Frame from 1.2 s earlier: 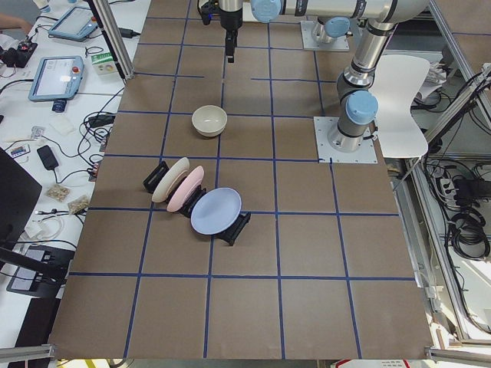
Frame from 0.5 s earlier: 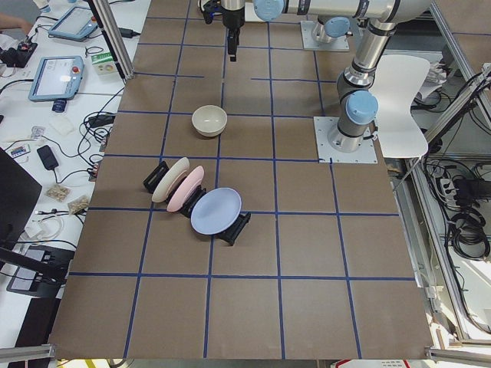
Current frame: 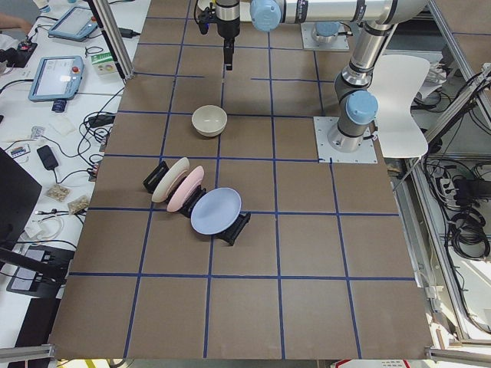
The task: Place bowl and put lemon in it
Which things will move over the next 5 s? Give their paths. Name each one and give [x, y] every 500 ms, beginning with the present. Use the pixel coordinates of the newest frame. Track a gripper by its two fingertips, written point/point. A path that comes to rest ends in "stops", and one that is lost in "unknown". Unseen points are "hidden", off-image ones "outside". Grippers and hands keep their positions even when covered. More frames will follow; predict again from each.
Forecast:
cream bowl: [209, 120] [209, 120] [209, 120] [209, 120] [209, 120] [207, 107] [203, 92] [200, 76] [211, 68] [215, 67] [217, 69]
right black gripper: [229, 70]/[229, 64] [219, 100]/[218, 93] [213, 121]/[212, 113] [210, 134]/[210, 126] [210, 138]/[210, 132] [207, 124]/[207, 119] [205, 107]/[205, 103] [203, 90]/[203, 87] [214, 81]/[214, 78] [214, 81]/[214, 77] [211, 84]/[211, 79]

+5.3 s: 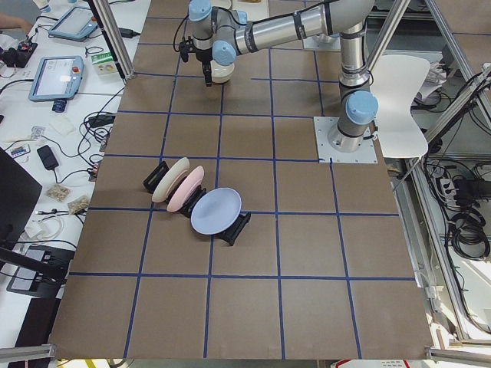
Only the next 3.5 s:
yellow lemon: hidden hidden [221, 48] [219, 57] [218, 65] [217, 71] stops
right black gripper: [209, 86]/[209, 80] [217, 79]/[217, 73] [225, 72]/[224, 66] stops
left black gripper: outside outside [220, 53]/[220, 46] [219, 57]/[219, 51] [217, 62]/[217, 56] [216, 65]/[216, 59] outside outside

